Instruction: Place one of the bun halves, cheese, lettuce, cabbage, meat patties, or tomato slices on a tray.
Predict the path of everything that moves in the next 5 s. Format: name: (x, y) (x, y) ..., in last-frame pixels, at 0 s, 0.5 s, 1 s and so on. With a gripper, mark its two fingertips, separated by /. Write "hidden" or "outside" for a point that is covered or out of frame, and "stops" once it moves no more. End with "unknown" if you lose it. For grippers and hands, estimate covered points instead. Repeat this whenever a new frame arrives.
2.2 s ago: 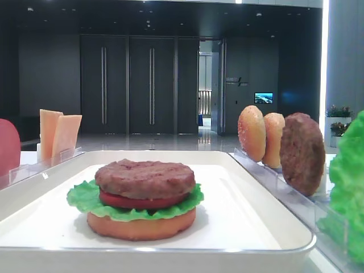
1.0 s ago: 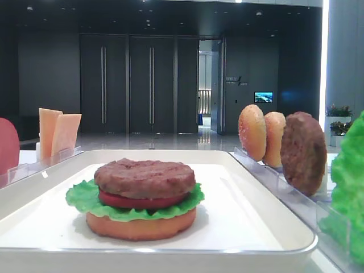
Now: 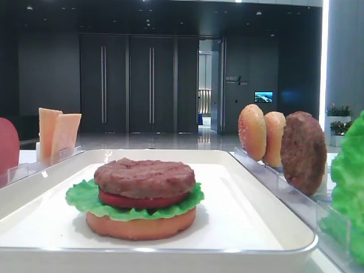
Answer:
orange cheese slice: (65, 139) (65, 139) (65, 139) (65, 139) (65, 139) (65, 139) (65, 139) (66, 139) (66, 139) (67, 138) (81, 115)
black two-finger gripper: outside outside (15, 64)/(0, 65) (28, 65)/(2, 65) (48, 74)/(16, 75) (66, 89)/(35, 90) (85, 105)/(54, 105) (83, 113)/(61, 113) (78, 121)/(65, 120) (73, 128)/(68, 126) (85, 103)/(81, 101)

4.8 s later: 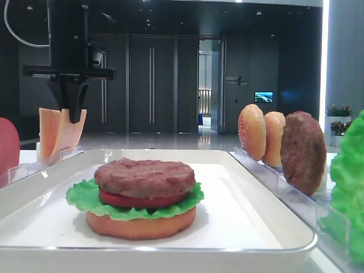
orange cheese slice: (68, 134) (95, 94) (86, 59) (107, 50) (129, 60) (146, 91) (152, 123) (150, 140) (144, 147) (143, 149) (140, 157)
black two-finger gripper: (75, 123)/(71, 122) (96, 81)/(91, 80) (88, 43)/(81, 44) (107, 32)/(99, 34) (126, 39)/(118, 44) (141, 68)/(132, 74) (147, 99)/(138, 105) (144, 116)/(135, 122) (138, 125)/(129, 132) (138, 126)/(126, 136) (137, 122)/(110, 144)

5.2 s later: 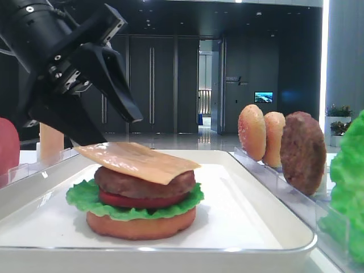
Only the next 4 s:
black two-finger gripper: (136, 120)/(102, 148) (80, 84)/(46, 105) (36, 60)/(5, 74) outside outside outside outside outside outside

